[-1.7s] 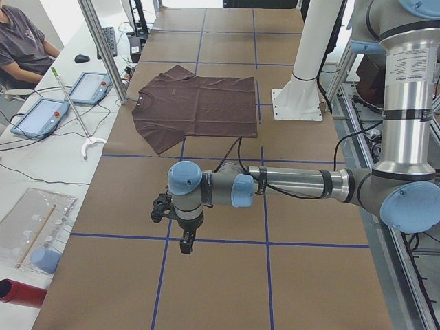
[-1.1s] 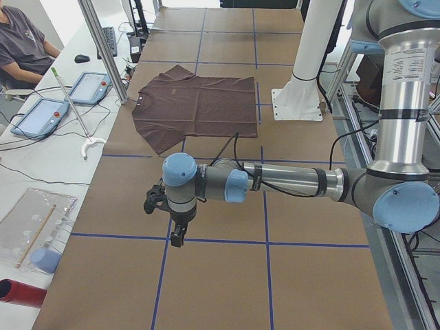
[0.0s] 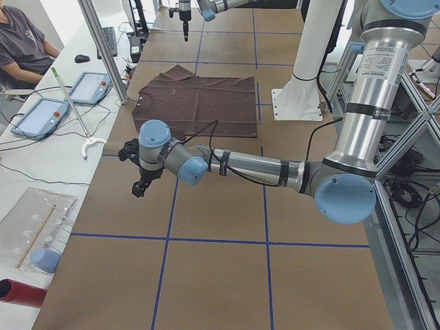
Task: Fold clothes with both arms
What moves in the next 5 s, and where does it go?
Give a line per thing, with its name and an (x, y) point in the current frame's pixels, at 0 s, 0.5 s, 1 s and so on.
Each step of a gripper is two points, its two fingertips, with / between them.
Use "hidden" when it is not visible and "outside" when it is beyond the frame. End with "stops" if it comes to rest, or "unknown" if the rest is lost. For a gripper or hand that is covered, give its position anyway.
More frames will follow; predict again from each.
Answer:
robot's left gripper: (142, 194)/(157, 178) (141, 188)/(156, 171) (141, 186)/(155, 169) (141, 185)/(155, 168) (141, 185)/(155, 168) (141, 185)/(155, 168) (139, 183)/(153, 166) (139, 183)/(153, 166) (138, 181)/(152, 163) (149, 151)/(157, 135) (153, 141)/(156, 126)
robot's right gripper: (187, 43)/(187, 38) (182, 62)/(183, 56) (179, 67)/(181, 61) (178, 69)/(180, 63) (179, 70)/(180, 65) (178, 70)/(179, 67) (174, 68)/(174, 68) (169, 78)/(169, 78) (171, 88)/(171, 84) (176, 77)/(177, 71) (189, 57)/(191, 51)

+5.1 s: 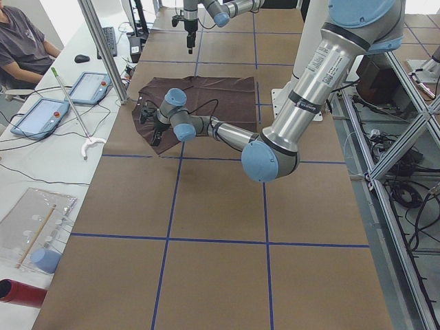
robot's left gripper: (152, 145)/(155, 130) (156, 154)/(157, 140) (158, 155)/(160, 142) (158, 154)/(160, 143) (159, 148)/(159, 147) (157, 131)/(157, 130) (164, 106)/(164, 105) (168, 107)/(167, 98) (181, 106)/(181, 92) (199, 101)/(200, 86) (203, 98)/(204, 83)
robot's right gripper: (191, 55)/(194, 48) (194, 53)/(196, 47) (194, 53)/(196, 47) (194, 53)/(196, 47) (194, 54)/(196, 47) (195, 54)/(197, 48) (195, 54)/(197, 48) (195, 54)/(198, 48) (208, 60)/(210, 54) (237, 71)/(239, 64) (249, 78)/(250, 71)

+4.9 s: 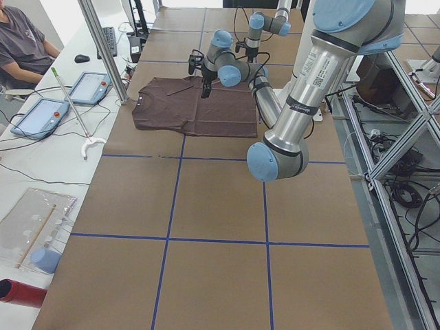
robot's left gripper: (203, 98)/(203, 83) (203, 98)/(204, 83) (203, 99)/(204, 85) (203, 100)/(204, 86) (210, 107)/(209, 93) (246, 123)/(241, 110) (256, 135)/(249, 123) (257, 141)/(250, 130) (258, 141)/(252, 132) (257, 138)/(253, 133) (255, 132)/(255, 132)
robot's right gripper: (248, 77)/(249, 70) (251, 81)/(252, 74) (251, 82)/(252, 76) (251, 80)/(251, 79) (251, 77)/(251, 77) (252, 74)/(252, 74) stops

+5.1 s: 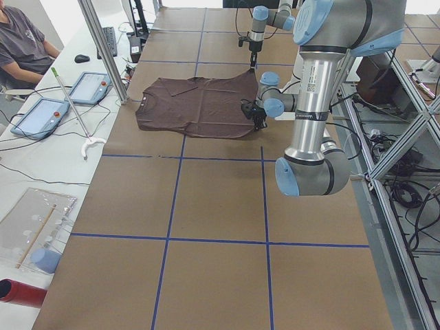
dark brown T-shirt: (201, 105) (206, 104) (212, 104) (215, 103) (206, 104) (199, 105) (196, 105) stops
robot's left gripper: (255, 131)/(255, 130) (260, 122)/(260, 122) (279, 114)/(279, 113) (265, 106)/(264, 106) (234, 106)/(234, 105) (203, 111)/(203, 110) (181, 115)/(180, 115) (170, 120)/(170, 120) (167, 119)/(167, 119) (167, 118)/(167, 117) (168, 120)/(166, 109)
robot's right gripper: (252, 72)/(252, 72) (258, 64)/(258, 64) (271, 59)/(271, 59) (257, 58)/(257, 58) (226, 53)/(226, 53) (203, 56)/(203, 56) (186, 61)/(186, 61) (180, 66)/(180, 66) (178, 66)/(178, 65) (177, 67)/(178, 66) (180, 69)/(184, 64)

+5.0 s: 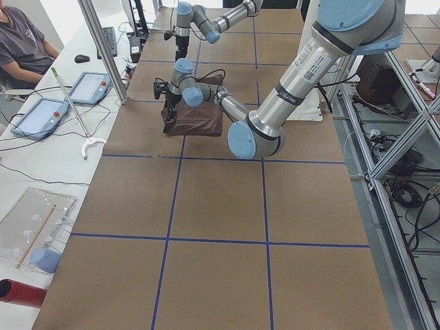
dark brown T-shirt: (193, 107) (193, 107) (193, 107) (193, 107) (193, 107) (193, 107) (193, 107) (195, 106) (204, 101) (214, 96) (223, 92)
robot's left gripper: (168, 120)/(166, 109) (168, 117)/(166, 104) (169, 115)/(167, 102) (170, 113)/(168, 100) stops
robot's right gripper: (180, 69)/(184, 64) (208, 78)/(211, 72) (219, 81)/(221, 75) (221, 80)/(223, 77) (227, 78)/(227, 77) (228, 78)/(228, 77) (218, 77)/(220, 72) (214, 80)/(217, 74) (216, 79)/(216, 78) (228, 76)/(228, 76) (260, 70)/(260, 70)

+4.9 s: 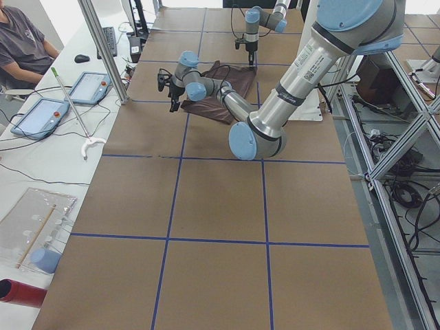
dark brown T-shirt: (221, 93) (229, 91) (236, 89) (236, 89) (236, 89) (236, 89) (236, 89) (236, 89) (236, 89) (235, 89) (231, 90)
robot's left gripper: (171, 112)/(170, 98) (172, 113)/(171, 99) (194, 113)/(191, 99) (231, 115)/(224, 103) (246, 118)/(237, 108) (242, 119)/(234, 109) (240, 121)/(232, 112) (240, 122)/(233, 114) (239, 121)/(234, 115) (237, 119)/(234, 115) (234, 117)/(234, 116)
robot's right gripper: (252, 71)/(252, 70) (273, 71)/(273, 70) (259, 69)/(259, 65) (238, 60)/(240, 57) (228, 62)/(232, 59) (227, 62)/(230, 59) stops

